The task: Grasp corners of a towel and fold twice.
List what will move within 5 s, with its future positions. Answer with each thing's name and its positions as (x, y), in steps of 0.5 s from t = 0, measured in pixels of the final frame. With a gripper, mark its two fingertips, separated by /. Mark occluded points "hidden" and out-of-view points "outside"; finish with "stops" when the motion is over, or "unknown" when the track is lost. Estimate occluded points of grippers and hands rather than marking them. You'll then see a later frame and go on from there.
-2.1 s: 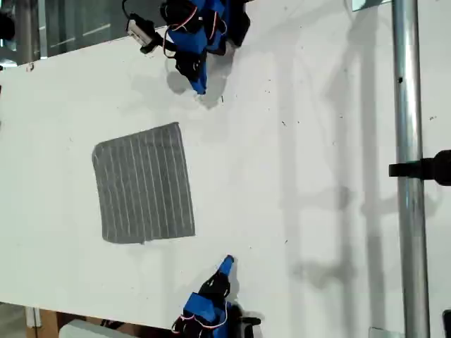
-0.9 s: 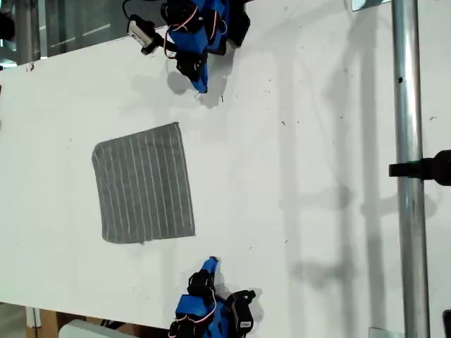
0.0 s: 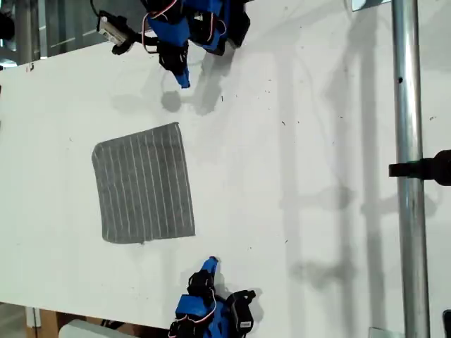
gray striped towel: (144, 185) (144, 185) (144, 185) (144, 185) (143, 183) (142, 182) (143, 183) (144, 185) (144, 185) (144, 185) (155, 185)
robot's left gripper: (214, 257)/(214, 257) (214, 257)/(214, 257) (214, 257)/(214, 257) (214, 257)/(214, 257) (214, 257)/(214, 257) (214, 257)/(214, 257) (207, 256)/(207, 257) (181, 231)/(181, 231) (170, 223)/(158, 239) (182, 229)/(173, 243) (185, 225)/(183, 229)
robot's right gripper: (184, 87)/(184, 87) (149, 110)/(149, 109) (151, 116)/(140, 99) (163, 127)/(151, 111) (166, 125)/(157, 113) (164, 126)/(164, 126) (167, 129)/(167, 129) (169, 133)/(169, 133) (166, 133)/(165, 133) stops

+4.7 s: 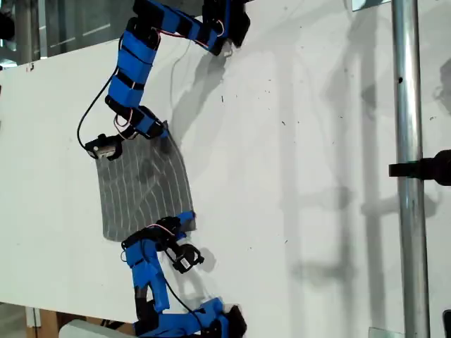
gray striped towel: (144, 185) (164, 185) (183, 185) (211, 186) (202, 187) (185, 187) (189, 187) (190, 185) (191, 183) (191, 184) (191, 187)
robot's left gripper: (186, 229)/(178, 243) (185, 225)/(185, 226) (208, 231)/(208, 231) (251, 248)/(251, 248) (212, 241)/(212, 241) (169, 240)/(169, 241) (202, 239)/(201, 241) (203, 250)/(199, 263) (205, 260)/(204, 271) (218, 250)/(219, 252) (226, 253)/(226, 253)
robot's right gripper: (164, 133)/(164, 133) (166, 134)/(165, 134) (191, 129)/(191, 129) (243, 121)/(242, 120) (194, 131)/(194, 131) (155, 134)/(155, 134) (193, 132)/(193, 132) (196, 131)/(190, 123) (183, 104)/(176, 84) (183, 92)/(188, 70) (185, 120)/(189, 98)

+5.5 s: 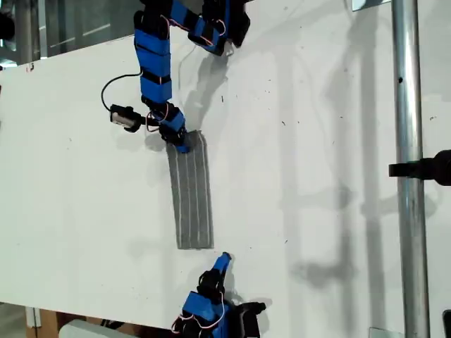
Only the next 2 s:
gray striped towel: (191, 189) (192, 127) (191, 146) (190, 164) (190, 166)
robot's right gripper: (182, 144)/(183, 139) (179, 86)/(179, 86) (176, 143)/(176, 143) (175, 167)/(175, 165) (146, 178)/(148, 174)

